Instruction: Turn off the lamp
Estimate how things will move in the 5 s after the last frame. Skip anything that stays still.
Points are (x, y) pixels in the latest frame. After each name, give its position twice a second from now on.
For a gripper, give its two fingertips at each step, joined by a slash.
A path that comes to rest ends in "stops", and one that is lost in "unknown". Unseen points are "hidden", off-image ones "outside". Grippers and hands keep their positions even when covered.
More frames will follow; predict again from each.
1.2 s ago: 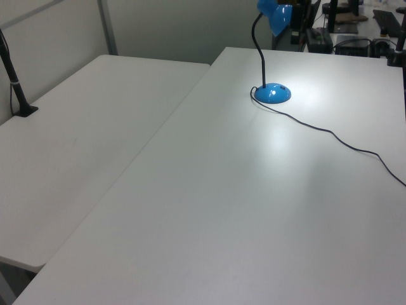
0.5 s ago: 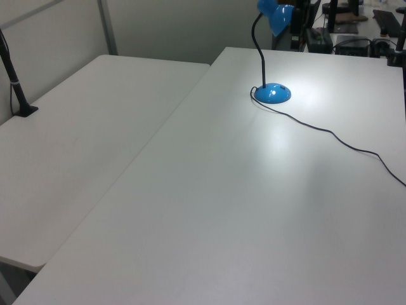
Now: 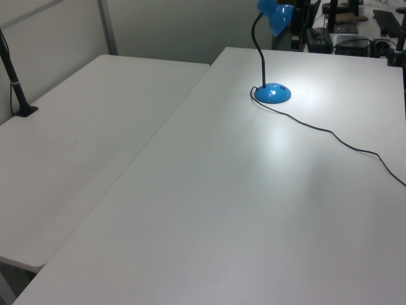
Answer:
gripper: (300, 38)/(295, 49) (309, 33)/(312, 44) (327, 31)/(327, 39) (318, 53)/(318, 53) (307, 72)/(307, 72) (292, 85)/(292, 85) (288, 87)/(288, 87) (286, 88)/(286, 88) (291, 91)/(290, 91) (315, 79)/(313, 84) (319, 49)/(310, 58)

